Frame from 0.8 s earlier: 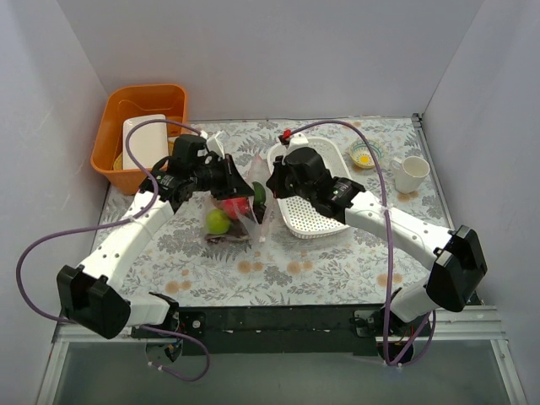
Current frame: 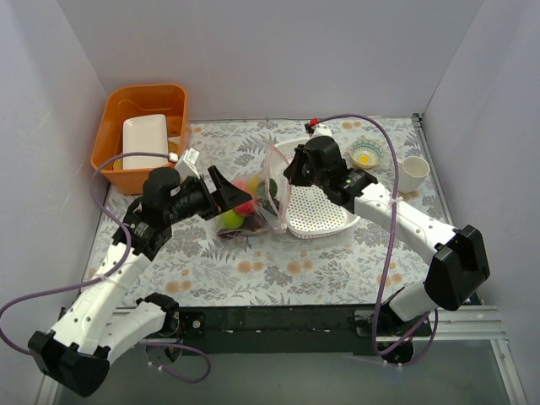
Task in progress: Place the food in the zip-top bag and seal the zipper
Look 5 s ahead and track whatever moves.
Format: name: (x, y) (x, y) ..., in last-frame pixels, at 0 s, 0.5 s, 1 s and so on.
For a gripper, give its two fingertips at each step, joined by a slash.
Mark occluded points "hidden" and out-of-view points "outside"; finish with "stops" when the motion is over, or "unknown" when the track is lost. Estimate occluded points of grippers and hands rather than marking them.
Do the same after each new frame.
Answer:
robot's left gripper: (235, 204)/(251, 196) (260, 244)/(270, 232) (274, 236)/(282, 226) (276, 225)/(277, 224) (272, 223)/(273, 222) (274, 222)/(274, 221) (273, 223)/(274, 222) (273, 223)/(274, 222) (267, 232)/(273, 224) (274, 229)/(278, 224) (276, 226)/(277, 225)
robot's right gripper: (285, 172)/(285, 172) (291, 179)/(291, 179) (293, 180)/(293, 180) (294, 182)/(294, 182) (293, 182)/(312, 185) (277, 226)/(287, 227) (275, 230)/(283, 231) (278, 235)/(278, 235) (282, 233)/(282, 233) stops

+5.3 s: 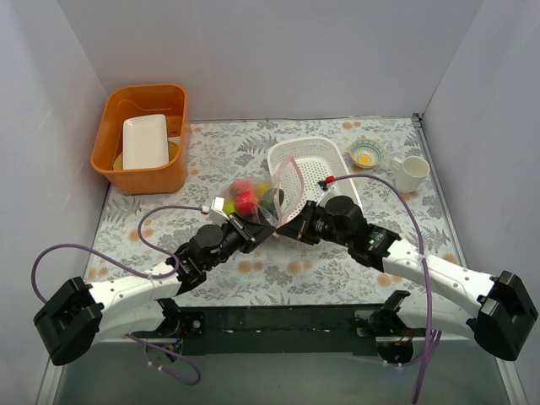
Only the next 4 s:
clear zip-top bag of toy food: (261, 199) (258, 202) (255, 207) (255, 209) (253, 211) (251, 212) (264, 223) stops
robot's left gripper: (275, 228)/(275, 228) (272, 234)/(272, 233) (266, 239)/(267, 239) (262, 241)/(262, 240) (257, 242)/(258, 241) (254, 242)/(255, 242) (249, 234)/(267, 222) (233, 178)/(263, 171) (191, 157)/(218, 145)
robot's right gripper: (279, 229)/(279, 229) (279, 226)/(279, 226) (285, 211)/(285, 211) (296, 196)/(296, 196) (302, 181)/(302, 181) (304, 176)/(304, 176) (308, 161)/(326, 164) (355, 165)/(382, 169) (374, 190)/(402, 197)

